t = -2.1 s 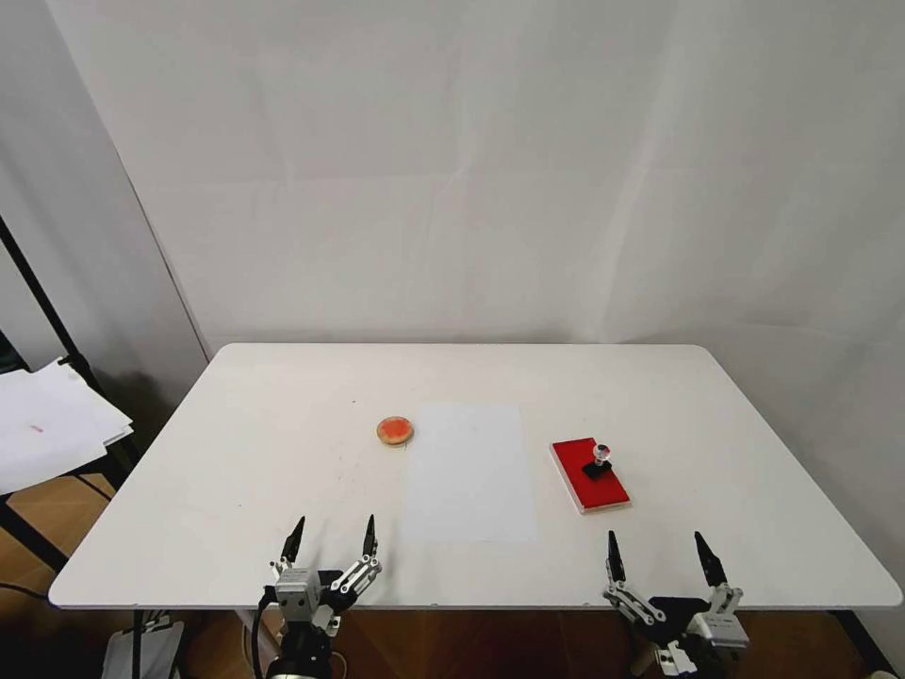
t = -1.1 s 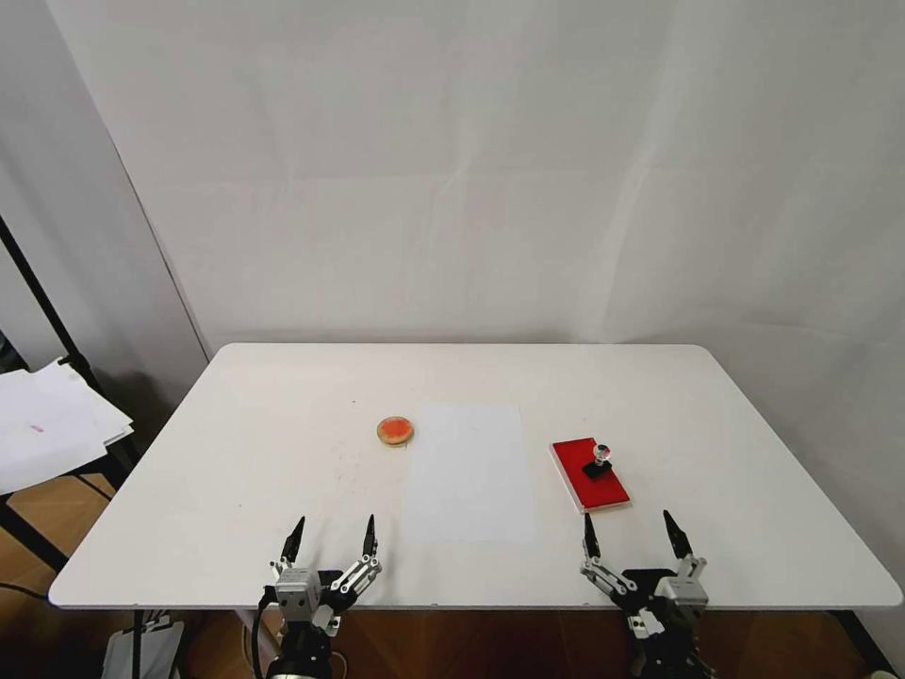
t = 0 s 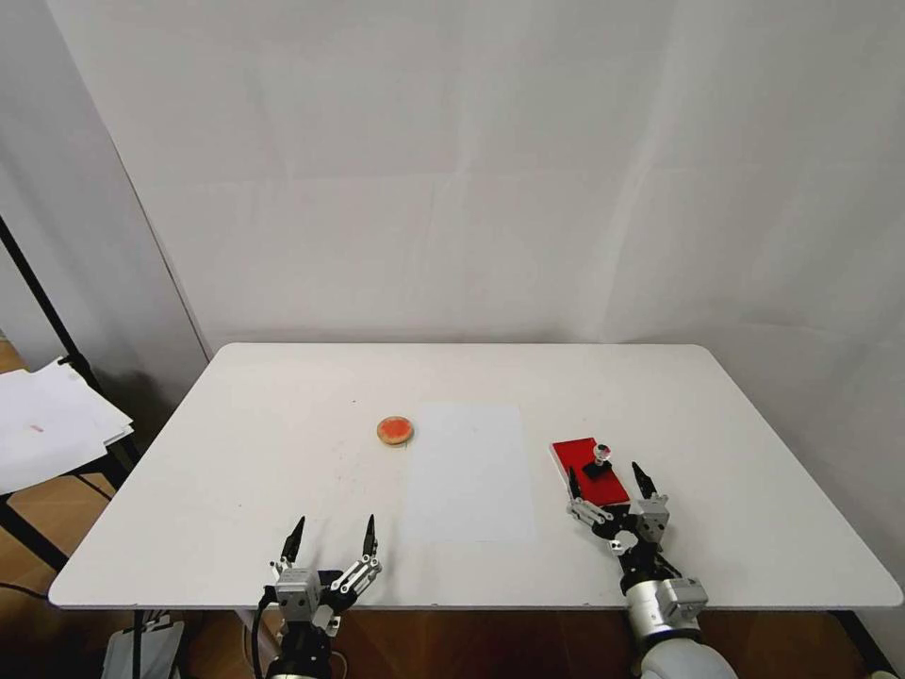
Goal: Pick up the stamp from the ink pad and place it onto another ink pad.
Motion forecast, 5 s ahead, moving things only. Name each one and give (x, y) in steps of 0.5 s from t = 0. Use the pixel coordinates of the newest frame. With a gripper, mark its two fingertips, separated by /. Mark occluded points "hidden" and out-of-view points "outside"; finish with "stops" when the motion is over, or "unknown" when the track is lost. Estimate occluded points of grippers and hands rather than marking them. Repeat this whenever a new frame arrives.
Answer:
black stamp with clear knob: (598, 463) (598, 463) (598, 463) (597, 462) (580, 461) (518, 469) (485, 471) (479, 480) (473, 482) (466, 447) (430, 426)
robot's right gripper: (634, 463)/(573, 465) (629, 449)/(569, 451) (618, 453)/(576, 453) (604, 452)/(593, 452) (595, 439)/(591, 439) (518, 462)/(513, 463) (491, 458)/(487, 459) (480, 473)/(476, 474) (473, 485)/(469, 486) (476, 425)/(472, 426) (432, 416)/(428, 417)

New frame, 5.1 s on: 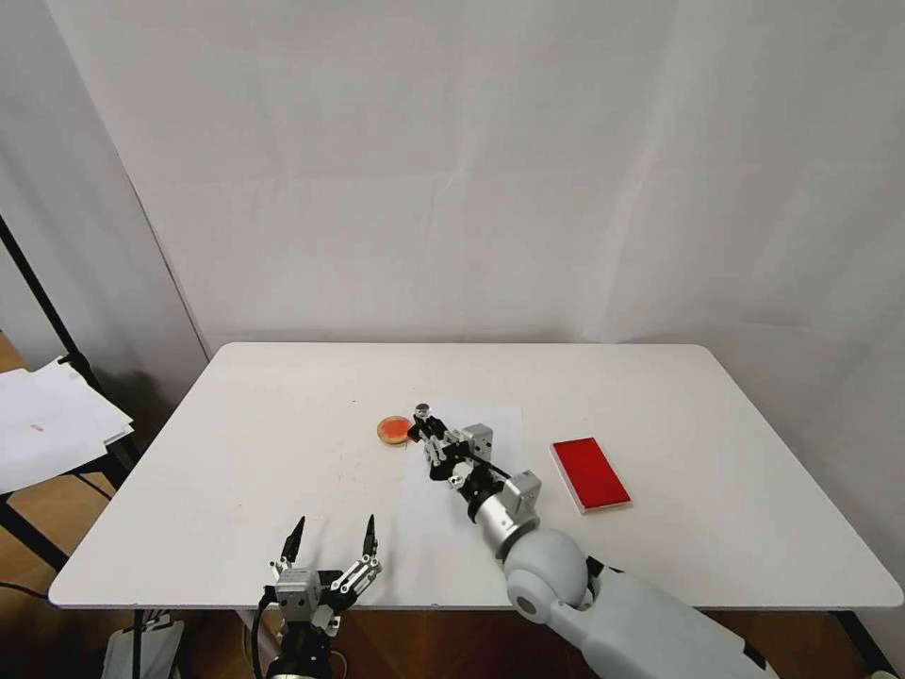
black stamp with clear knob: (421, 423) (407, 418) (393, 413) stops
robot's right gripper: (423, 411)/(419, 413) (388, 416)/(385, 418) (390, 402)/(386, 403) (393, 403)/(389, 405) (394, 408)/(390, 409) (400, 410)/(384, 415) (414, 406)/(370, 421) (495, 380)/(439, 392) (642, 456)/(575, 464) (675, 535)/(598, 537) (666, 522)/(591, 522)

